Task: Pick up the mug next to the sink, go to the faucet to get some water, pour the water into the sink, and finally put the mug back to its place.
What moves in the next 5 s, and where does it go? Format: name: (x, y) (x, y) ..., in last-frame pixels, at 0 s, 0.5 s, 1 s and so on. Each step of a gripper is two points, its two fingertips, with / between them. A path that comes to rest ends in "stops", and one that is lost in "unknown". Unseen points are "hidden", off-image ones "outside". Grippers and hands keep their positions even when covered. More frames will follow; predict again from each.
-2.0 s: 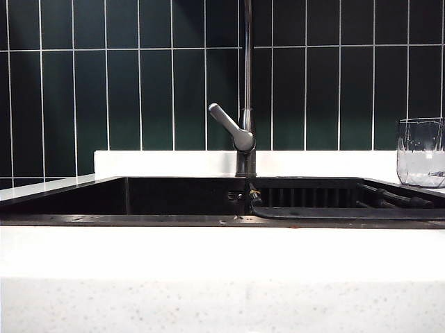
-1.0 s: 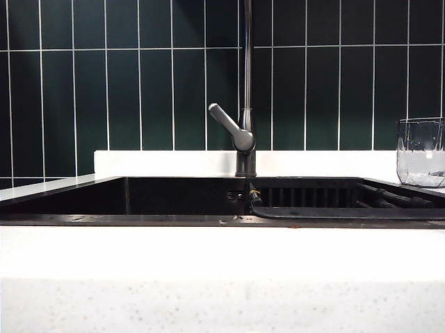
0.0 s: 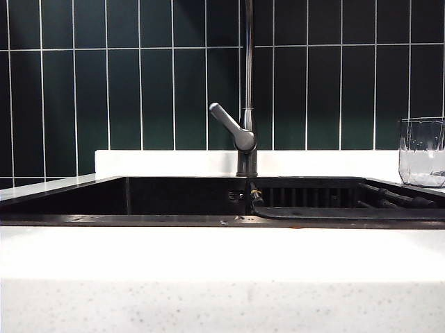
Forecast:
clear faceted mug: (425, 153) (425, 153) (425, 153) (425, 153) (425, 153) (425, 153) (425, 153) (425, 153) (425, 152) (424, 144) (408, 103)
robot's left gripper: outside (149, 77)/(160, 71) (159, 71)/(165, 64) (171, 84)/(175, 74) (172, 89)/(176, 80) (172, 90)/(176, 83) (172, 90)/(176, 83) (172, 90)/(176, 83) (171, 91)/(176, 84) (170, 92)/(175, 85) (171, 119)/(177, 113)
robot's right gripper: outside outside outside outside outside outside outside (440, 152)/outside outside (443, 149)/(444, 150) (419, 105)/(421, 105)

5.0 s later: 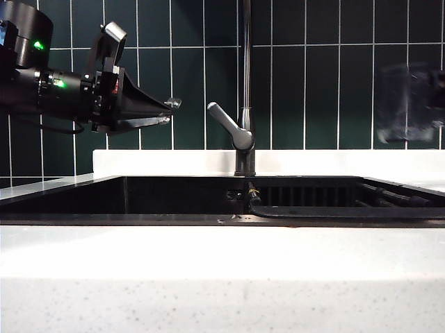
clear faceted mug: (407, 103) (334, 93) (300, 65) (286, 62) (276, 63) (256, 53) (240, 33) (234, 24) stops
robot's left gripper: (171, 119)/(177, 113) (173, 104)/(178, 98) (184, 111)/(191, 102) (167, 119)/(174, 101) (185, 127)/(187, 108) (203, 125)/(205, 107) (204, 128)/(206, 111) (217, 128)/(219, 113) (224, 113)/(224, 98) (224, 107)/(223, 93) (223, 105)/(220, 92)
robot's right gripper: (419, 105)/(421, 105) (337, 101)/(338, 101) (308, 76)/(309, 77) (298, 76)/(299, 76) (284, 77)/(285, 78) (262, 72)/(263, 72) (241, 41)/(242, 42) stops

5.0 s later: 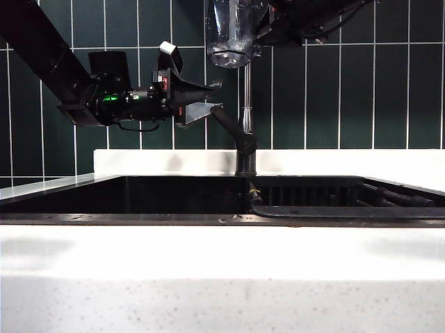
clear faceted mug: (233, 24) (233, 25) (234, 26) (236, 28) (236, 29) (237, 30) (241, 43) (261, 86) (302, 138) (342, 122) (367, 118)
robot's left gripper: (223, 105)/(220, 92) (220, 104)/(222, 92) (219, 114)/(224, 103) (220, 124)/(233, 117) (219, 126)/(228, 117) (203, 127)/(208, 116) (165, 113)/(163, 97) (166, 98)/(168, 83) (170, 73)/(171, 51) (185, 69)/(185, 45) (187, 68)/(187, 43)
robot's right gripper: (241, 39)/(242, 40) (241, 40)/(242, 41) (241, 40)/(242, 41) (245, 41)/(246, 42) (245, 41)/(246, 42) (245, 42)/(246, 43) (246, 53)/(247, 53) (264, 94)/(266, 95) (304, 139)/(305, 139) (323, 116)/(324, 115) (345, 107)/(346, 105)

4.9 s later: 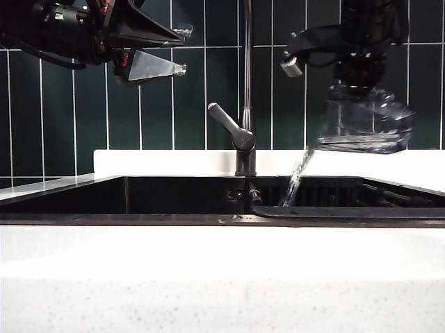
clear faceted mug: (366, 120) (369, 112) (368, 103) (355, 100) (328, 93) (346, 65) (390, 70) (424, 94) (421, 126) (426, 133) (429, 139)
robot's left gripper: (187, 68)/(187, 43) (187, 68)/(187, 42) (187, 68)/(187, 42) (187, 69)/(187, 42) (187, 69)/(187, 40) (185, 57)/(186, 28) (186, 52)/(186, 25) (195, 44)/(195, 18) (201, 40)/(203, 15) stops
robot's right gripper: (340, 110)/(340, 108) (336, 98)/(336, 97) (340, 89)/(339, 87) (325, 84)/(325, 82) (325, 96)/(327, 95) (364, 51)/(366, 51) (406, 78)/(409, 78) outside (439, 133)/(441, 133) (444, 135)/outside outside

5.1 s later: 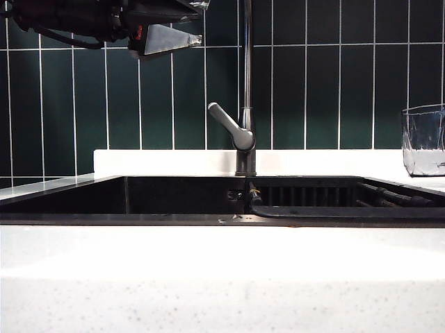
clear faceted mug: (430, 139) (428, 145) (426, 148) (426, 150) stops
robot's left gripper: (202, 37)/(204, 14) (202, 37)/(204, 14) (202, 36)/(204, 13) (202, 36)/(204, 13) (202, 36)/(204, 13) (202, 35)/(204, 13) (202, 36)/(204, 13) (202, 35)/(204, 13) (202, 35)/(204, 12) (203, 34)/(204, 10) outside
robot's right gripper: outside outside (444, 148)/outside (444, 152)/outside (439, 153)/outside (438, 153)/outside outside outside outside outside outside

